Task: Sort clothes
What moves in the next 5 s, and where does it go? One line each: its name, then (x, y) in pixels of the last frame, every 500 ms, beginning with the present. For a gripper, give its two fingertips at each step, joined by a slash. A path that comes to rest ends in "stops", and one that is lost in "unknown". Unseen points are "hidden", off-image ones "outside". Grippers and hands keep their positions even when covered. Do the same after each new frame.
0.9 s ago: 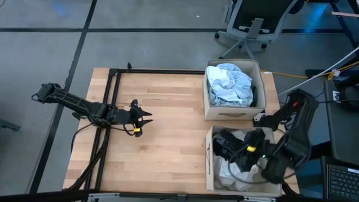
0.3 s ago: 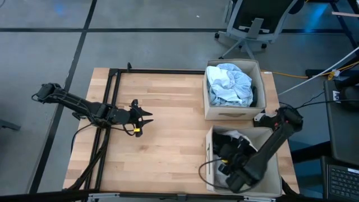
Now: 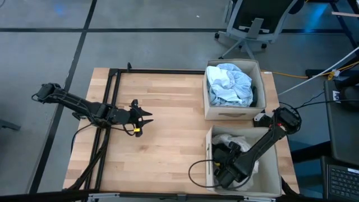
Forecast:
robot's left gripper: (152, 115)/(153, 120) (152, 115)/(153, 120) (152, 115)/(153, 120) (152, 116)/(153, 121) (152, 115)/(153, 120) (153, 116)/(153, 121) (151, 113)/(152, 117) (142, 109)/(142, 109) stops
robot's right gripper: (223, 158)/(223, 157) (220, 159)/(221, 157) (224, 165)/(227, 155) (213, 151)/(215, 141) (212, 133)/(213, 121) (213, 117)/(213, 107) (221, 110)/(221, 105) (224, 109)/(224, 109) stops

